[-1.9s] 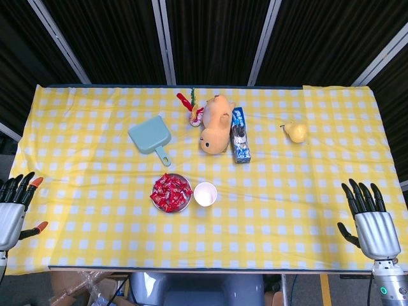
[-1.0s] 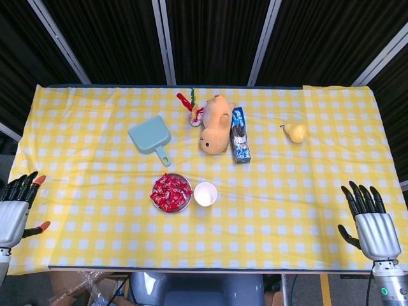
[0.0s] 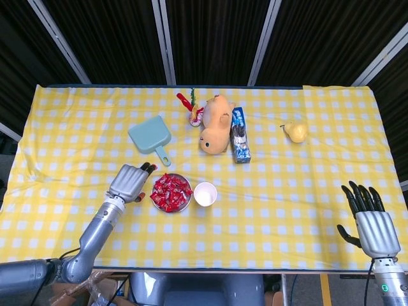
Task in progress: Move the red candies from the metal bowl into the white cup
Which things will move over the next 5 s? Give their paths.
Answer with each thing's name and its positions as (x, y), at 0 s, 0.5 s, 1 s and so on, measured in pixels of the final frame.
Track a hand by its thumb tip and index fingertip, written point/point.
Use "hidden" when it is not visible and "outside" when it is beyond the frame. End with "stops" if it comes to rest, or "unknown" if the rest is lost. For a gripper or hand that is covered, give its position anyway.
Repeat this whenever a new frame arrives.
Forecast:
red wrapped candy: (167, 180) (167, 180) hidden hidden (184, 178) (197, 182) (211, 191) (211, 197) stops
left robot hand: (144, 194)/(156, 168) (161, 201)/(173, 177) (168, 199)/(177, 186) (167, 194)/(171, 187) (173, 187)/(179, 178) (190, 186)/(197, 177) (207, 192)/(214, 183) (210, 195)/(218, 182) (191, 195)/(201, 174) (170, 198)/(179, 171) (171, 202)/(184, 180)

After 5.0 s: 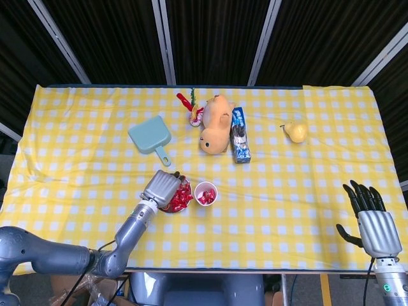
red wrapped candy: (178, 189) hidden hidden hidden (187, 183) hidden hidden (203, 194) stops
left robot hand: (171, 202)/(184, 180) (172, 201)/(182, 187) (170, 197)/(175, 189) (171, 191)/(177, 180) (183, 186)/(191, 175) (208, 191)/(217, 178) (209, 193)/(222, 168) (197, 187)/(211, 159) (198, 193)/(214, 165) (169, 201)/(182, 176) (169, 202)/(181, 181)

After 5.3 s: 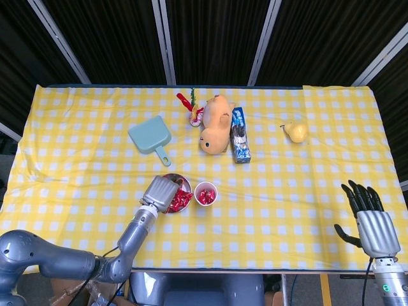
red wrapped candy: (173, 204) hidden hidden hidden hidden (211, 194) (216, 197) (215, 198) (214, 216) (217, 239) (217, 239)
left robot hand: (169, 202)/(180, 184) (171, 201)/(177, 192) (169, 196)/(175, 188) (168, 189)/(175, 180) (191, 186)/(197, 177) (210, 190)/(216, 181) (214, 193)/(221, 184) (212, 194)/(219, 183) (207, 193)/(214, 182) (209, 198)/(222, 177) (216, 219)/(235, 195)

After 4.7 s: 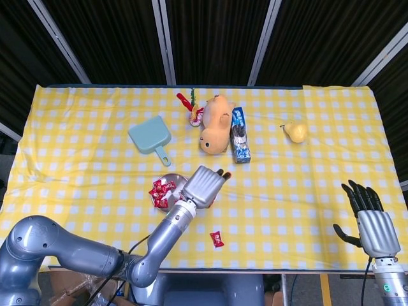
red wrapped candy: (217, 239) (217, 239) (217, 239) (217, 239) (220, 241) (221, 236) (225, 224) (213, 203) (208, 194) stops
left robot hand: (212, 202)/(230, 175) (218, 227)/(237, 205) (220, 236)/(235, 218) (221, 242)/(234, 228) (223, 244)/(231, 235) (224, 238)/(231, 231) (226, 227)/(233, 219) (211, 203)/(219, 193) (205, 196)/(215, 180) (185, 193)/(199, 169) (162, 200)/(173, 177)

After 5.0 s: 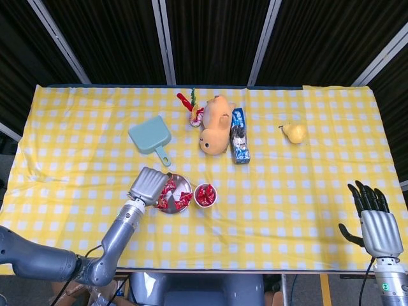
red wrapped candy: (186, 196) (186, 196) (186, 197) (187, 197) (187, 198) (186, 194) (182, 185) (187, 184) (208, 191) (214, 194) (215, 195)
red wrapped candy: (181, 204) (181, 204) (181, 204) (182, 204) (183, 203) (181, 199) (176, 191) (182, 189) (202, 197) (207, 200) (207, 200)
left robot hand: (160, 200)/(171, 177) (169, 206)/(177, 183) (176, 204)/(183, 187) (178, 204)/(184, 190) (180, 203)/(185, 192) (179, 200)/(184, 190) (173, 192)/(179, 182) (178, 191)/(185, 180) (199, 197)/(205, 186) (202, 199)/(209, 186) (201, 202)/(210, 183)

